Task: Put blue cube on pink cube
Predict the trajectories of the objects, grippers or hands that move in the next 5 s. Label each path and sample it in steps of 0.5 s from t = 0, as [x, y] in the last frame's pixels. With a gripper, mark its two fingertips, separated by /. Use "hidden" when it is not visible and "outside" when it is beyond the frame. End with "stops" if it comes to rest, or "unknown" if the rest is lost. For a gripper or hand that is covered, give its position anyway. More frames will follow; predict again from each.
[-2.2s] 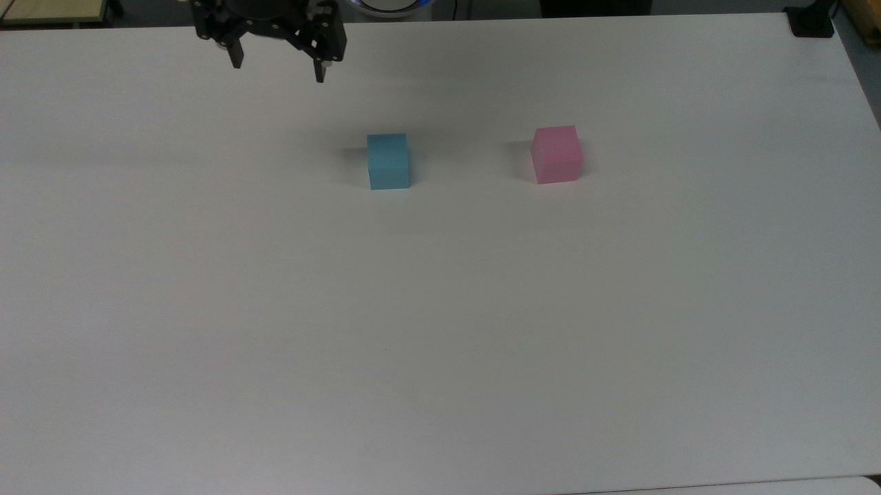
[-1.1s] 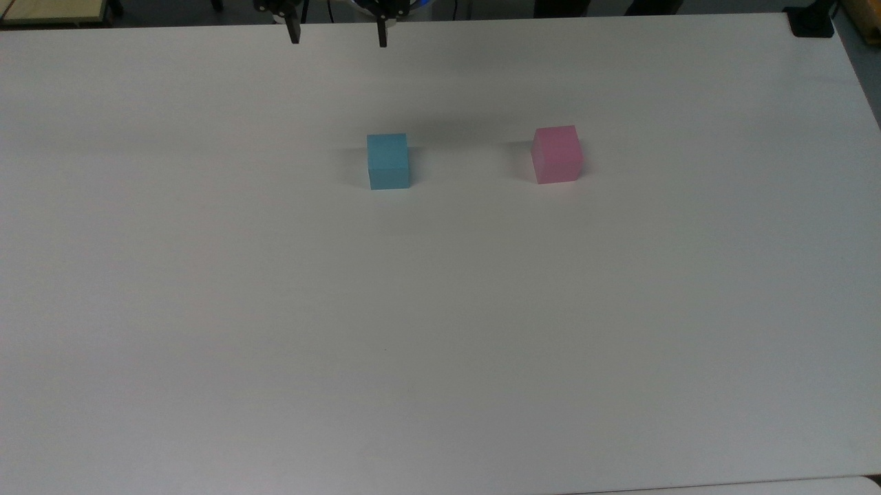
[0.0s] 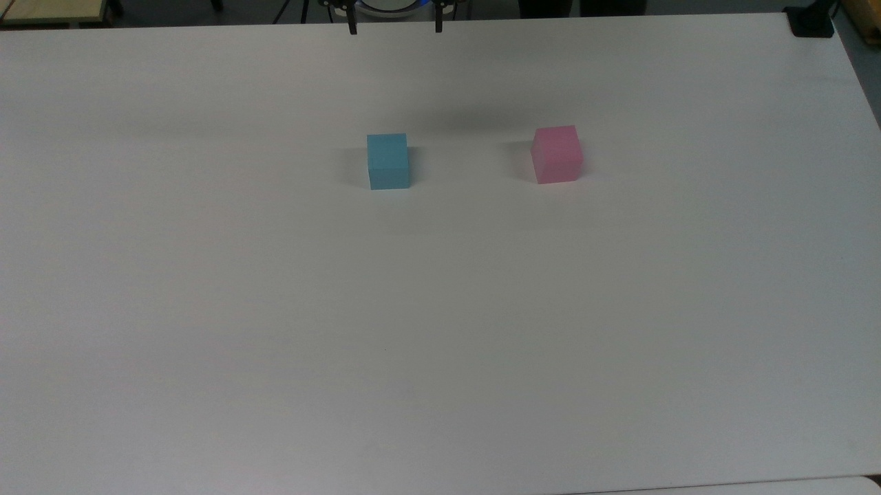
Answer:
blue cube: [388, 161] [388, 161] [388, 161] [388, 161] [388, 161] [388, 161] [388, 161] [388, 162] [391, 162] [388, 150] [346, 107]
robot gripper: [352, 33]/[439, 32] [366, 65]/[443, 62] [370, 99]/[443, 97] [364, 118]/[434, 117] [354, 133]/[421, 133] [351, 147]/[415, 146] [354, 156]/[416, 154] [362, 166]/[413, 164] [370, 168]/[412, 166] [366, 156]/[410, 153] [321, 112]/[372, 110]

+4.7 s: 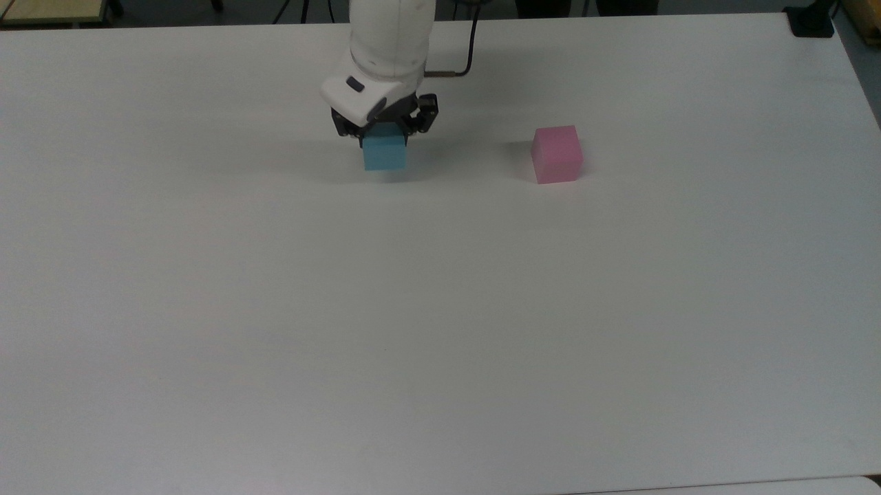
blue cube: [384, 142] [327, 90] [320, 75] [349, 70] [428, 70] [524, 61] [574, 63] [584, 104] [571, 132] [563, 136] [563, 136]
robot gripper: [361, 147]/[406, 144] [301, 94]/[355, 93] [293, 79]/[349, 78] [323, 75]/[378, 73] [402, 77]/[455, 71] [500, 68]/[553, 62] [551, 71]/[604, 64] [561, 111]/[611, 105] [549, 140]/[595, 134] [529, 152]/[592, 143] [534, 145]/[595, 137]

